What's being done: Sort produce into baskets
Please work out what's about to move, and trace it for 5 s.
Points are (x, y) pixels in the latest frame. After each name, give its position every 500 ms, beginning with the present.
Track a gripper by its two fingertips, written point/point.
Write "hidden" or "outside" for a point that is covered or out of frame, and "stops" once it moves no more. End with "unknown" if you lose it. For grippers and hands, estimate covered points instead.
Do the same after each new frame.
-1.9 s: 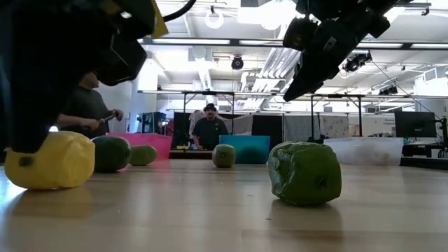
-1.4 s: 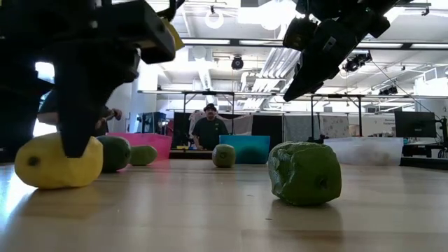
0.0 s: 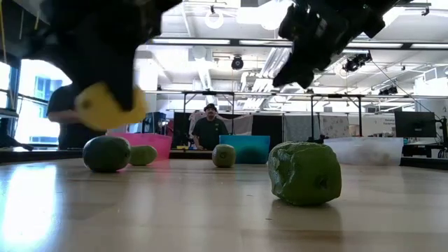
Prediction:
yellow lemon: (111, 106) (172, 97) (173, 109) (189, 77) (202, 43) (206, 31) (204, 37) (202, 44) (201, 33) (200, 24) (200, 23)
robot's left gripper: (104, 118)/(119, 114) (167, 107)/(174, 103) (171, 119)/(175, 113) (183, 96)/(185, 86) (208, 48)/(207, 36) (210, 37)/(209, 24) (208, 50)/(208, 40) (207, 51)/(206, 41) (205, 41)/(203, 30) (205, 30)/(202, 19) (205, 30)/(202, 18)
robot's right gripper: (275, 85)/(274, 87) (256, 57)/(256, 59) (253, 57)/(253, 60) (244, 45)/(246, 53) (237, 14)/(241, 34) (237, 15)/(243, 37) (238, 26)/(245, 46) (211, 28)/(221, 45) (203, 11)/(211, 31) outside/(208, 27) outside/(193, 29)

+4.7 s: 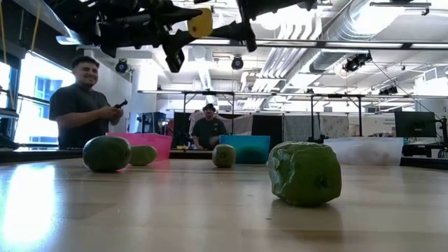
yellow lemon: (200, 23) (200, 23) (199, 23) (206, 36) (220, 56) (231, 71) hidden hidden hidden hidden hidden
robot's left gripper: (205, 30)/(202, 19) (205, 30)/(202, 18) (206, 32)/(201, 16) (208, 42)/(205, 24) (204, 63)/(203, 47) (195, 62)/(194, 56) (178, 61)/(178, 61) (171, 61)/(171, 61) (171, 60)/(171, 60) (170, 59)/(170, 59) (149, 65)/(149, 65)
robot's right gripper: (195, 4)/(205, 34) (186, 1)/(193, 27) (189, 13)/(192, 26) (193, 22)/(197, 33) (200, 24)/(205, 33) (226, 83)/(232, 87) (230, 126)/(237, 128) (228, 136)/(239, 139) (234, 130)/(247, 132) (225, 130)/(225, 130) (205, 124)/(205, 124)

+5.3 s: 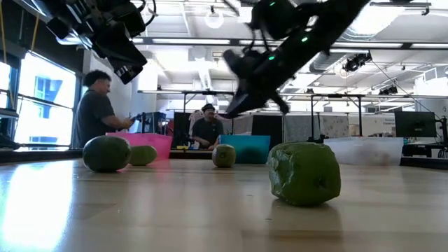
dark green avocado: (107, 154) (107, 154) (107, 154) (107, 154) (107, 154) (107, 154) (108, 154) (124, 123) (138, 108) hidden hidden
robot's left gripper: (145, 63)/(145, 63) (122, 76)/(119, 71) (114, 97)/(103, 81) (112, 113)/(97, 99) (117, 124)/(92, 113) (123, 138)/(96, 132) (118, 155)/(87, 153) (116, 144)/(102, 142) (142, 98)/(145, 94) (151, 125)/(159, 122) (151, 143)/(159, 140)
robot's right gripper: (227, 115)/(227, 115) (270, 97)/(270, 97) (271, 97)/(271, 97) (271, 97)/(271, 97) (271, 97)/(271, 97) (271, 98)/(271, 98) (277, 105)/(277, 105) stops

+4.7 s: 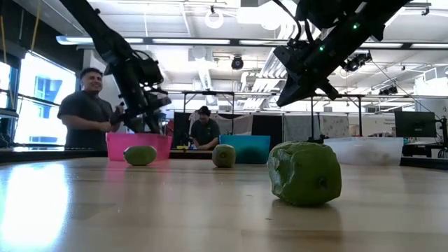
light green oblong fruit: (140, 155) (140, 155) (140, 155) (140, 155) (140, 155) (140, 155) (140, 155) (140, 155) (140, 155) (140, 155) (145, 126)
robot's left gripper: (149, 139)/(157, 137) (157, 145)/(165, 141) (156, 144)/(168, 139) (151, 141)/(163, 137) (158, 111)/(159, 110) (160, 91)/(160, 91) (134, 99)/(134, 96) (131, 129)/(135, 127) (137, 148)/(140, 149) (134, 157)/(135, 158) (140, 130)/(143, 128)

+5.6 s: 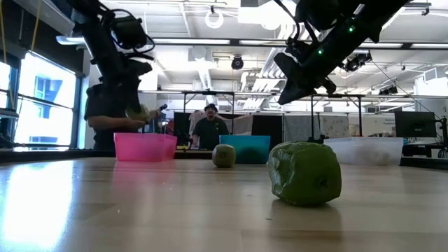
light green oblong fruit: (137, 113) (134, 126) hidden hidden hidden hidden hidden hidden hidden hidden hidden
pink plastic basket: (145, 147) (145, 147) (144, 147) (142, 147) (141, 147) (138, 147) (134, 147) stops
robot's left gripper: (132, 114)/(137, 112) (128, 127)/(133, 126) (126, 136)/(131, 135) (123, 136)/(131, 135) (129, 134)/(138, 133) (123, 133)/(133, 133) (130, 122)/(137, 120) (158, 76)/(159, 76) (159, 68)/(159, 67) (159, 68)/(159, 68) (149, 71)/(149, 71)
robot's right gripper: (279, 104)/(279, 104) (279, 104)/(279, 104) (279, 104)/(279, 104) (276, 105)/(276, 105) (276, 105)/(276, 105) (274, 105)/(276, 106) (267, 100)/(274, 106) (260, 90)/(271, 103) (224, 112)/(248, 124) (209, 145)/(240, 149) (211, 158)/(229, 160)

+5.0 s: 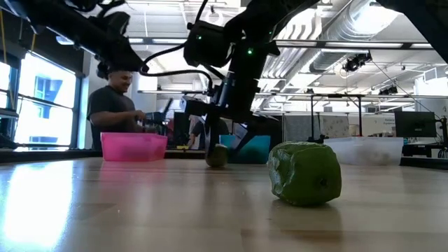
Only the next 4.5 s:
olive green round fruit: (217, 156) (172, 111) (171, 95) (155, 106) (149, 124) (149, 130) hidden hidden hidden hidden
robot's left gripper: (149, 71)/(149, 71) (129, 45)/(130, 45) (122, 43)/(122, 43) (120, 44)/(120, 44) (120, 46)/(120, 46) stops
robot's right gripper: (211, 158)/(229, 160) (171, 113)/(178, 116) (174, 89)/(180, 92) (150, 105)/(155, 109) (149, 120)/(154, 124) (149, 127)/(154, 131) (143, 123)/(157, 133) (154, 121)/(155, 121) (141, 145)/(141, 145) (129, 165)/(129, 165)

